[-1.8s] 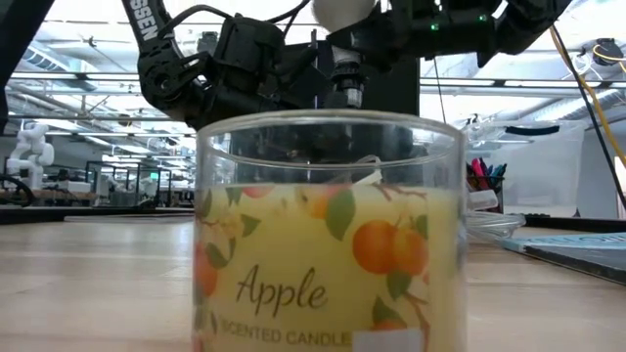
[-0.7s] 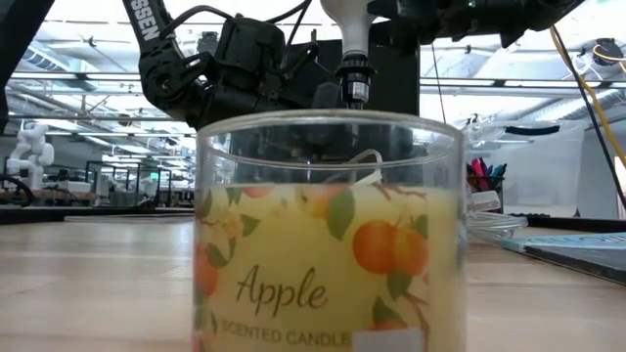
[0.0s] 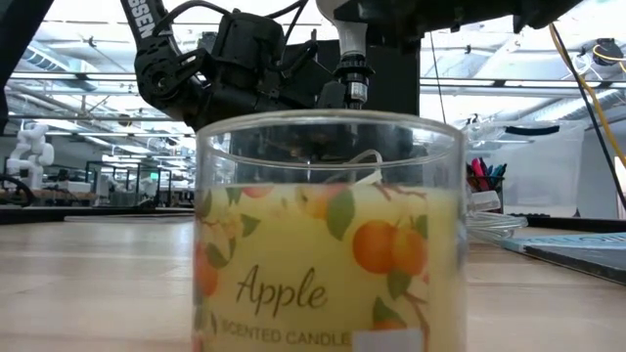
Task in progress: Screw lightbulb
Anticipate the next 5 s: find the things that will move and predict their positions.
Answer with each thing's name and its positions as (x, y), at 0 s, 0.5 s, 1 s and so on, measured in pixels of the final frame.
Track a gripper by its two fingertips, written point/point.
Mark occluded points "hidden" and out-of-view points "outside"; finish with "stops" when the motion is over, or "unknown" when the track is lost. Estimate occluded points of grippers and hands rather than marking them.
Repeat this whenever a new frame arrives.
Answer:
white light bulb: (349, 11) (346, 10) (351, 6) (355, 3) (360, 1) (361, 0) (358, 0) (355, 3) stops
robot's right gripper: (337, 18)/(348, 37) (335, 9)/(344, 25) (337, 19)/(337, 31) (350, 17)/(340, 28) outside/(349, 18) outside/(370, 13) (403, 6)/(405, 24) (368, 19)/(383, 38) (340, 12)/(357, 36) (329, 13)/(342, 29) (337, 12)/(339, 26)

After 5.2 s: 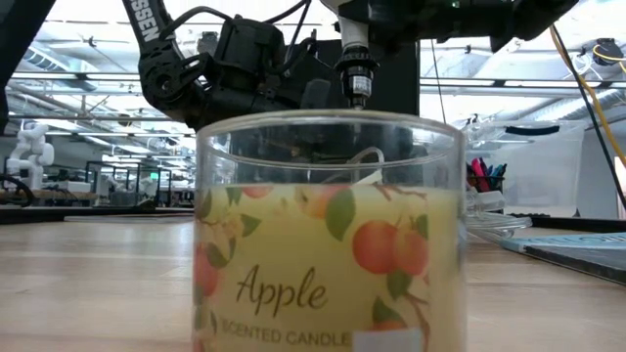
white light bulb: (352, 4) (363, 1) (362, 0) (359, 0) (366, 0) (363, 2) (354, 6) (343, 14) (339, 13) (344, 7) (348, 4)
lamp with black socket and cord: (356, 138) (359, 128) (360, 124) (361, 122) (362, 122) (360, 129) (356, 140) (346, 147) (345, 147) (353, 141) (355, 133)
robot's left gripper: (376, 169)/(377, 168) (379, 163)/(378, 162) (379, 161)/(378, 159) (379, 163)/(380, 162) (380, 164)/(380, 162) (380, 164)/(380, 163) (370, 165)/(372, 165) (359, 166)/(361, 165) (360, 168)/(362, 168) (371, 167)/(373, 166) (379, 166)/(379, 165)
robot's right gripper: (339, 13)/(337, 27) outside/(342, 5) outside/(333, 0) outside/(332, 4) outside/(351, 4) outside/(382, 6) (359, 27)/(362, 47) (326, 19)/(342, 35) (325, 16)/(338, 29) (326, 19)/(333, 30) (341, 12)/(335, 24)

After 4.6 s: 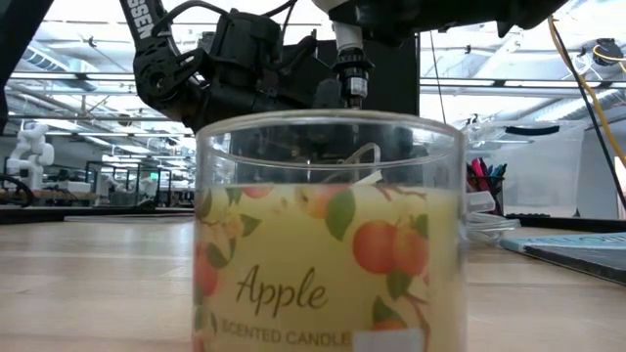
white light bulb: (345, 6) (349, 3) (353, 1) (348, 0) (348, 0) (355, 1) (363, 3) (356, 13) (350, 17) (346, 20) (343, 22)
lamp with black socket and cord: (354, 140) (355, 131) (357, 122) (356, 117) (358, 116) (358, 126) (356, 138) (348, 146) (344, 148) stops
robot's left gripper: (374, 166)/(375, 166) (380, 165)/(380, 164) (379, 153)/(378, 151) (378, 150)/(376, 148) (379, 150)/(377, 148) (382, 158)/(382, 157) (371, 168)/(373, 168) (360, 171)/(362, 171) (355, 170)/(358, 169) stops
robot's right gripper: (330, 16)/(335, 27) (341, 9)/(333, 21) outside outside outside outside outside/(340, 18) (342, 13)/(343, 30) (335, 23)/(343, 38) (338, 20)/(345, 42) (358, 51)/(368, 67)

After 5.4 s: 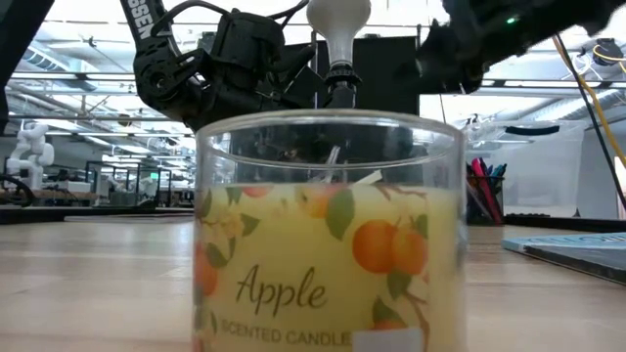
white light bulb: (339, 22) (341, 22) (342, 22) (340, 22) (342, 21) (341, 17) (348, 8) (355, 0) (357, 0) (360, 0) (363, 0)
lamp with black socket and cord: (341, 151) (341, 151) (341, 151) (341, 151) (342, 150) (345, 147) (351, 137) (357, 127) (357, 121) (357, 116) (359, 112)
robot's left gripper: (354, 169)/(357, 169) (355, 171)/(357, 170) (355, 172)/(357, 171) (355, 172)/(358, 171) (357, 173)/(359, 172) (365, 173)/(367, 173) (376, 170)/(377, 169) (377, 162)/(376, 161) (372, 155)/(370, 153) (372, 151)/(370, 149) (378, 155)/(377, 154)
robot's right gripper: (392, 79)/(406, 93) (360, 34)/(380, 59) (330, 27)/(356, 48) (332, 38)/(345, 48) (327, 43)/(338, 52) (327, 42)/(336, 51) (339, 29)/(342, 39) (341, 12)/(336, 26) outside/(344, 6) outside outside

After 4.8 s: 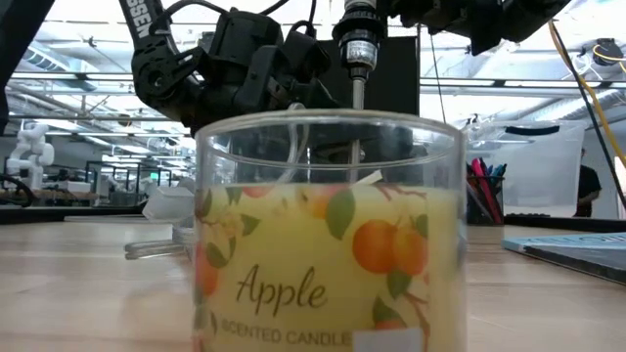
lamp with black socket and cord: (357, 112) (361, 110) (364, 112) (361, 125) (358, 135) (356, 137) (357, 136) (361, 128) (362, 125) (362, 123) (363, 120)
robot's right gripper: outside outside outside outside/(361, 15) (340, 16)/(343, 39) (334, 6)/(345, 26) (338, 8)/(342, 21) outside/(337, 15) outside outside outside/(343, 2)

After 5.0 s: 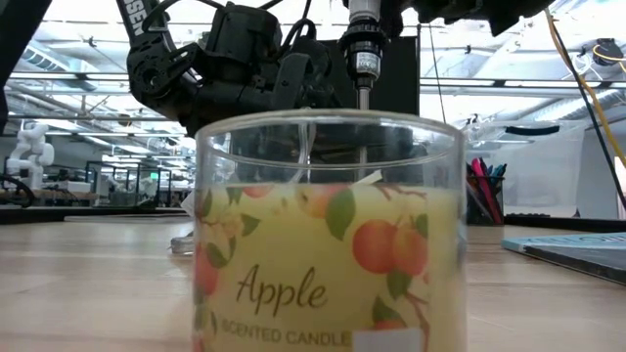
white light bulb: (365, 0) (367, 0) (358, 0) (348, 2) (344, 2) (349, 0) (365, 0) (375, 0) (374, 0) (370, 0) (368, 0)
lamp with black socket and cord: (363, 120) (365, 120) (358, 133) (354, 137) (352, 137) (358, 130) (361, 121) (360, 110) stops
robot's left gripper: (384, 157)/(384, 156) (383, 160)/(384, 158) (374, 162)/(376, 162) (367, 163)/(369, 162) (367, 165)/(370, 164) (380, 163)/(381, 162) (382, 157)/(382, 156) (379, 147)/(377, 145) (377, 144)/(375, 142) (378, 149)/(377, 147) (383, 159)/(383, 158)
robot's right gripper: outside/(343, 2) outside/(362, 21) (357, 2)/(359, 28) (336, 3)/(345, 28) (334, 9)/(339, 25) (339, 9)/(336, 22) outside/(345, 4) outside outside outside outside

